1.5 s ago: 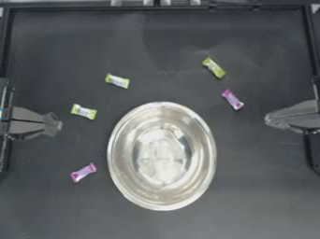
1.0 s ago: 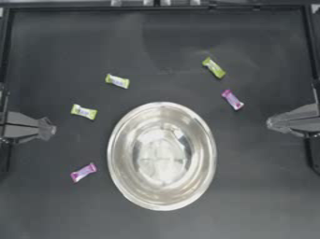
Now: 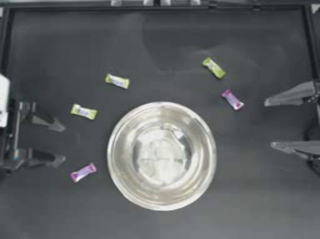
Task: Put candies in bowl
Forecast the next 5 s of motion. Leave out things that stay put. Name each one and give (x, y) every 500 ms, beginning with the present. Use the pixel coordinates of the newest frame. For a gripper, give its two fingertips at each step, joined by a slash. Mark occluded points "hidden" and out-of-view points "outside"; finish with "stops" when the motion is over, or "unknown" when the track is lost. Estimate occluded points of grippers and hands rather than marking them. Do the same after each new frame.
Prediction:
purple wrapped candy: (83, 172) (83, 172) (83, 172) (83, 172) (83, 172) (83, 172) (83, 172) (84, 174) (85, 173) (88, 151) (122, 133)
left gripper: (65, 129)/(65, 159) (68, 137)/(71, 166) (71, 145)/(77, 172) (78, 160)/(85, 185) (80, 161)/(88, 184) (84, 165)/(91, 185) (85, 167)/(91, 184) (85, 170)/(87, 178) (85, 169)/(87, 177) (91, 148)/(94, 156) (122, 130)/(123, 138)

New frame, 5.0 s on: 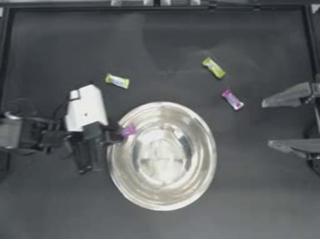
purple wrapped candy: (122, 133) hidden hidden hidden hidden (150, 150) stops
left gripper: (122, 130)/(123, 138) (134, 133)/(137, 148) (147, 135)/(151, 158) (137, 126)/(142, 155) (113, 111)/(117, 143) (89, 96)/(92, 132) (81, 97)/(83, 132) (78, 98)/(81, 133) (79, 98)/(82, 132) stops
right gripper: (262, 104)/(268, 143) (262, 104)/(268, 143) (262, 104)/(268, 143) (260, 98)/(264, 135) (257, 88)/(256, 121) (253, 77)/(248, 106) (243, 58)/(230, 78) (251, 64)/(236, 82) (246, 71)/(230, 89) (241, 78)/(225, 96) (239, 83)/(223, 100)

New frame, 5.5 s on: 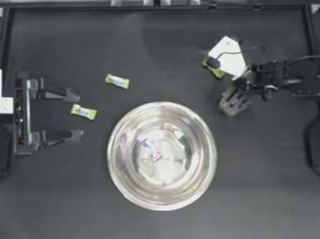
purple wrapped candy: hidden (233, 99) (232, 100) (235, 89) (210, 101) (179, 131) (172, 140) stops
left gripper: (80, 98)/(83, 132) (80, 99)/(83, 132) (80, 99)/(83, 132) (80, 99)/(83, 132) (80, 99)/(83, 132) (80, 99)/(83, 132) (79, 99)/(83, 132) (77, 98)/(81, 131) (73, 96)/(78, 127) (73, 93)/(75, 122) (76, 90)/(77, 117)
right gripper: (238, 87)/(222, 104) (238, 91)/(226, 104) (235, 97)/(229, 103) (236, 86)/(231, 91) (210, 97)/(205, 103) (180, 127)/(177, 134) (171, 130)/(165, 149) (172, 119)/(165, 150) (186, 97)/(181, 132) (206, 84)/(200, 117) (214, 78)/(209, 111)

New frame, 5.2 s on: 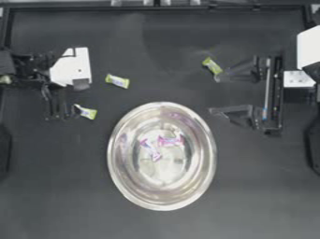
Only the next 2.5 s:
left gripper: (79, 88)/(78, 114) (87, 99)/(87, 123) (88, 101)/(88, 123) (89, 103)/(89, 124) (90, 105)/(89, 122) (89, 107)/(89, 117)

